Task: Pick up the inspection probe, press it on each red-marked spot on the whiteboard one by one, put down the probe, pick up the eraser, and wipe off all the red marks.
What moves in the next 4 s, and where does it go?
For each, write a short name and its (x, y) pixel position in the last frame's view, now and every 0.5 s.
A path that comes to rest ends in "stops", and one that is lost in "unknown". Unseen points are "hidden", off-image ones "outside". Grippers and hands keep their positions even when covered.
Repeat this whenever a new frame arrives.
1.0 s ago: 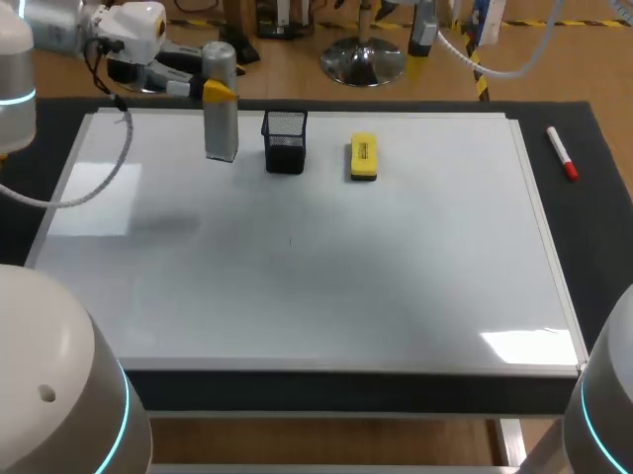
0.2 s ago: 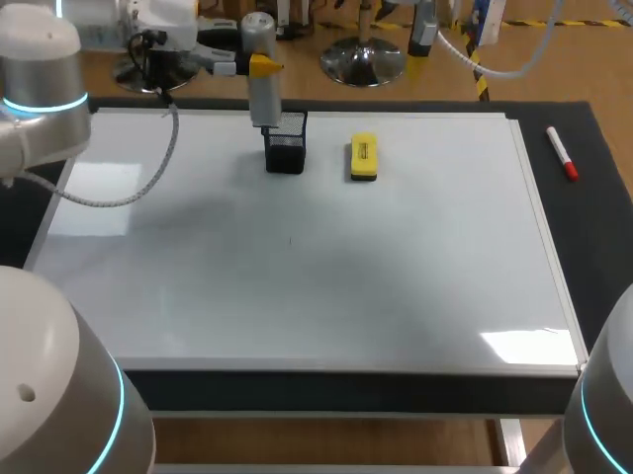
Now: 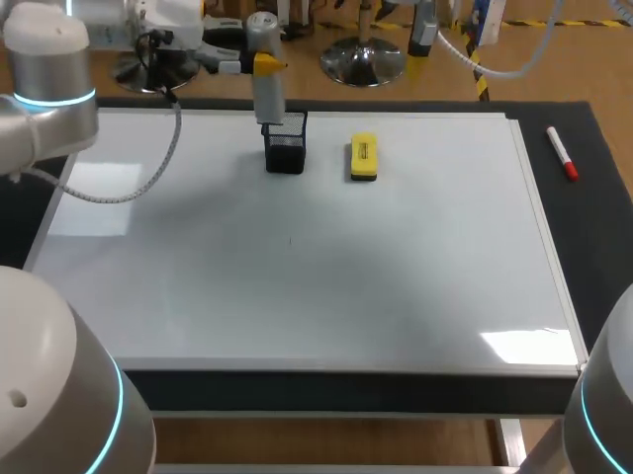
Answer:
gray cylindrical inspection probe: (266, 69) (273, 73) (278, 76) (280, 79) (281, 87) (282, 96) (282, 104) (283, 111) (283, 118)
robot's left gripper: (277, 46) (284, 52) (288, 55) (289, 57) (290, 64) (290, 75) (291, 88) (290, 94) (292, 95)

